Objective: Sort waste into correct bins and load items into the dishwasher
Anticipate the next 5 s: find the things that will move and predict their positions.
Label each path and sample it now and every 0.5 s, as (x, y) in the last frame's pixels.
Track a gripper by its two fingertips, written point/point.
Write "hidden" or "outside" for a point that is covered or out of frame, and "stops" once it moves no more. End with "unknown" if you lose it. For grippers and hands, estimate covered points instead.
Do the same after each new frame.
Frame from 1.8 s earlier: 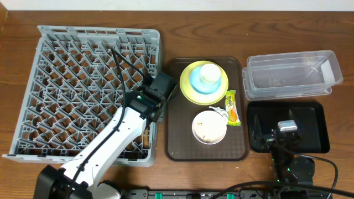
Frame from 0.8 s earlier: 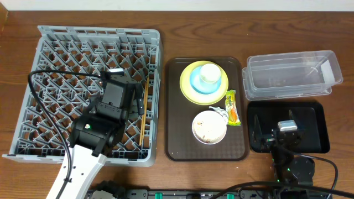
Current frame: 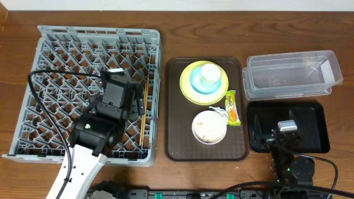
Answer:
white bowl: (209, 127) (209, 127) (209, 127) (209, 127) (209, 127) (209, 127) (199, 127) (191, 128) stops
crumpled white napkin: (220, 113) (220, 113) (220, 113) (220, 113) (220, 113) (220, 113) (218, 113) (216, 113) (214, 115) (212, 116) (227, 116)
robot's right gripper: (254, 114)/(285, 110) (253, 114)/(284, 109) (250, 114)/(281, 104) (247, 94)/(276, 87) (248, 115)/(248, 115) (235, 124)/(235, 124) (217, 124)/(217, 124) (206, 119)/(215, 119) (210, 110)/(225, 109) (211, 115)/(215, 114) (221, 107)/(221, 107)

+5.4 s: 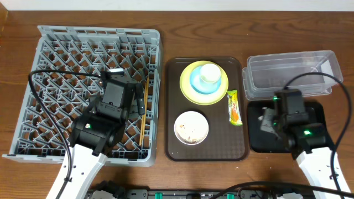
crumpled white napkin: (266, 119) hidden (287, 81) (282, 75) hidden (279, 82) stops
yellow-green snack wrapper: (235, 108) (235, 108) (235, 108) (235, 108) (235, 108) (235, 108) hidden hidden (233, 110) (257, 88) (282, 65)
robot's right gripper: (271, 116)/(271, 116) (287, 122)/(287, 122) (286, 102)/(286, 102) (289, 71)/(289, 71) (272, 69)/(292, 76) (231, 92)/(241, 91) (221, 115)/(232, 113) (231, 116)/(237, 115) (231, 118)/(231, 118) (235, 84)/(235, 84) (278, 75)/(283, 77)

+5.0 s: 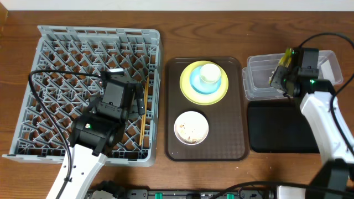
white bowl: (191, 128) (191, 128) (191, 128) (192, 128) (194, 128) (210, 119) (213, 118) (213, 118) (216, 117) (221, 115) (227, 113)
yellow-green snack wrapper: (282, 65) (268, 75) (265, 77) stops
robot's right gripper: (278, 75)/(283, 77) (269, 75)/(286, 82) (223, 99)/(223, 99) (189, 125)/(190, 124) (202, 124)/(202, 124) (220, 117)/(220, 117) (211, 114)/(221, 110) (197, 134)/(206, 127) (202, 132)/(206, 129) (206, 133)/(206, 133) (212, 123)/(212, 123)

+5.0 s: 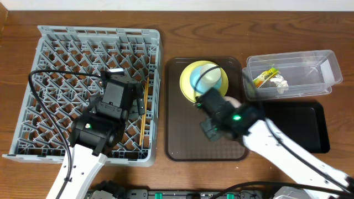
white bowl: (227, 113) (267, 111) (282, 112) (287, 113) (295, 113) (300, 113) (298, 111) (295, 110) stops
robot's right gripper: (212, 123)/(212, 123) (254, 107)/(254, 107) (269, 101)/(269, 101) (283, 110)/(283, 110) (300, 111)/(300, 111) (302, 110)/(302, 110) (299, 107)/(299, 107) stops

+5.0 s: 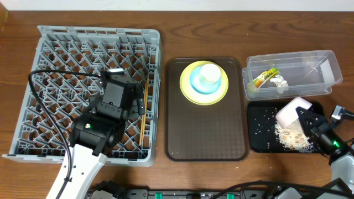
white bowl: (294, 112) (273, 90) (252, 90) (230, 104) (212, 116) (205, 118) stops
robot's right gripper: (296, 106)/(296, 106) (287, 85)/(287, 85) (212, 89)/(212, 89) (199, 117)/(199, 117) (196, 124)/(196, 124) (191, 126)/(202, 122) (205, 106)/(220, 102) (277, 103)/(295, 113) (289, 106)/(315, 125) stops

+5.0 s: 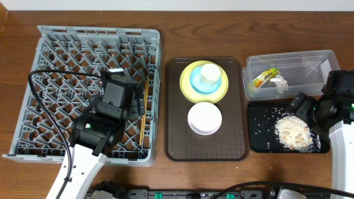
white bowl: (205, 118) (205, 118) (205, 118) (205, 118) (205, 118) (205, 118) (198, 110) (192, 102) (178, 88) (149, 42) (135, 44)
robot's left gripper: (110, 90)/(140, 88) (128, 95)/(156, 96) (168, 122)/(180, 123) (197, 133)/(208, 137) (218, 130)/(228, 133) (227, 121)/(236, 128) (221, 124)/(228, 129) (224, 122)/(224, 123) (193, 84)/(194, 84) (133, 27)/(133, 27) (123, 36)/(123, 36)

